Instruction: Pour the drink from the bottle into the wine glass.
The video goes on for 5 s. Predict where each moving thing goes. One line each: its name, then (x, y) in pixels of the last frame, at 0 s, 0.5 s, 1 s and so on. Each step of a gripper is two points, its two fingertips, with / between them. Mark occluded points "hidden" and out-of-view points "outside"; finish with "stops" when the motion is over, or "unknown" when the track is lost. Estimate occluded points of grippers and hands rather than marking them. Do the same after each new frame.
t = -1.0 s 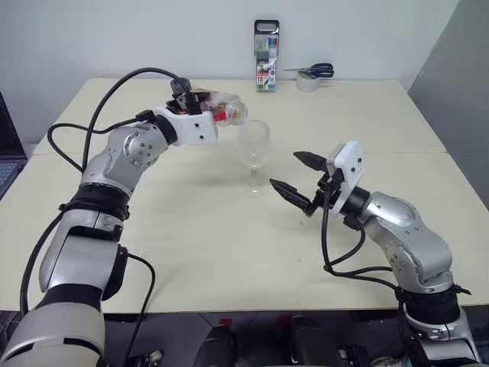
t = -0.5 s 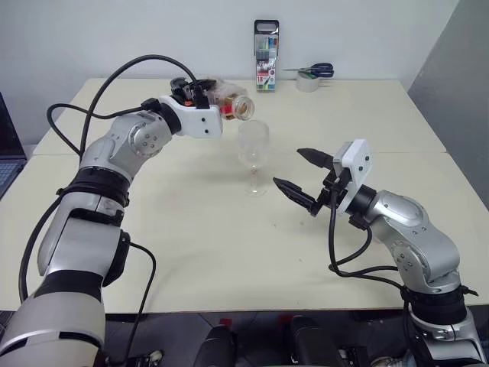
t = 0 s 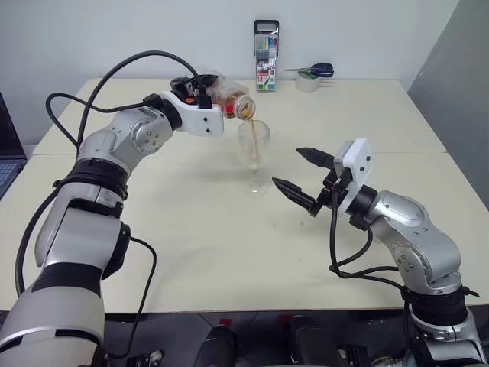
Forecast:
clear bottle with red stripe: (222, 96) (222, 92) (223, 88) (223, 85) (222, 83) (222, 81) (225, 83) (224, 89) (203, 116) (182, 142) (170, 158)
left gripper: (219, 76)/(206, 99) (218, 71)/(207, 95) (218, 67)/(208, 91) (218, 63)/(208, 87) (218, 61)/(208, 85) (216, 59)/(207, 83) (219, 61)/(209, 86) (215, 76)/(203, 97) (203, 110)/(185, 124) (191, 144)/(167, 152) (186, 165)/(157, 169)
right gripper: (296, 149)/(272, 177) (297, 153)/(273, 180) (296, 157)/(273, 183) (295, 156)/(271, 183) (293, 157)/(269, 185) (292, 157)/(268, 185) (293, 157)/(268, 184) (290, 155)/(265, 183) (279, 160)/(256, 189) (269, 164)/(247, 195) (264, 166)/(243, 197)

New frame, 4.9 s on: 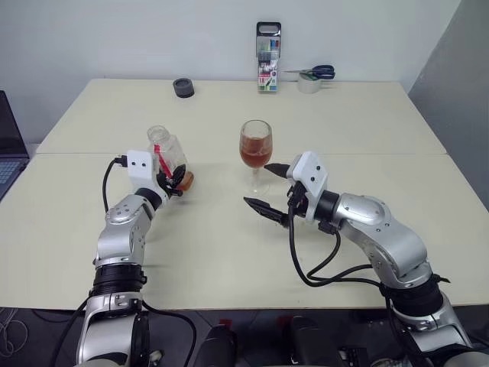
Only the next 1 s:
left gripper: (185, 164)/(157, 168) (191, 169)/(154, 171) (188, 182)/(147, 184)
right gripper: (264, 166)/(243, 197) (265, 166)/(244, 198) (287, 184)/(263, 208)

